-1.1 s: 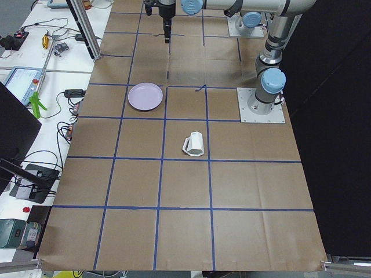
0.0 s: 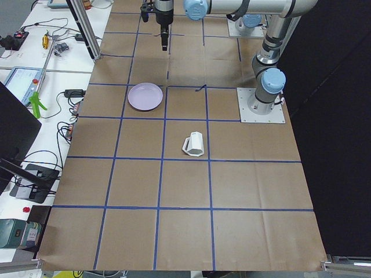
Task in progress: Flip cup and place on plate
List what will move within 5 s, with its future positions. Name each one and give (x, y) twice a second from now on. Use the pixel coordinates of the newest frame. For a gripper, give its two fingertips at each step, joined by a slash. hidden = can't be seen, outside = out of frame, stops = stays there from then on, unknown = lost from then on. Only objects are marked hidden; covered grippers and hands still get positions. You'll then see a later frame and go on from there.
white faceted cup: (194, 144) (194, 144) (194, 144) (194, 144) (194, 144) (194, 144) (194, 144) (194, 144) (194, 143) (192, 134) (188, 119)
black robot gripper: (165, 50)/(165, 46) (174, 84)/(174, 79) (183, 118)/(184, 111) (193, 152)/(193, 144) (199, 149)/(199, 148) (204, 140)/(203, 147) (200, 139)/(199, 147) (197, 139)/(197, 146) (195, 141)/(195, 144) (193, 130)/(193, 133) (190, 111)/(190, 114)

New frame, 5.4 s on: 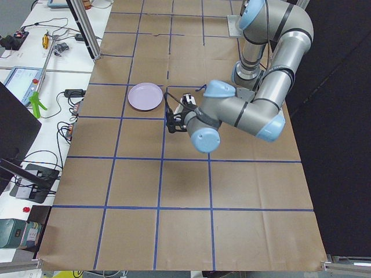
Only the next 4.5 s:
white faceted cup: (185, 105) (167, 87) (149, 69) (139, 65) (139, 74) (141, 82) (144, 90) stops
black robot gripper: (187, 95)/(187, 98) (168, 78)/(168, 78) (149, 60)/(149, 59) (140, 58)/(140, 55) (139, 67)/(140, 65) (141, 76)/(141, 73) (142, 83)/(143, 81) (154, 68)/(155, 65) (166, 54)/(166, 50) (177, 44)/(177, 40)

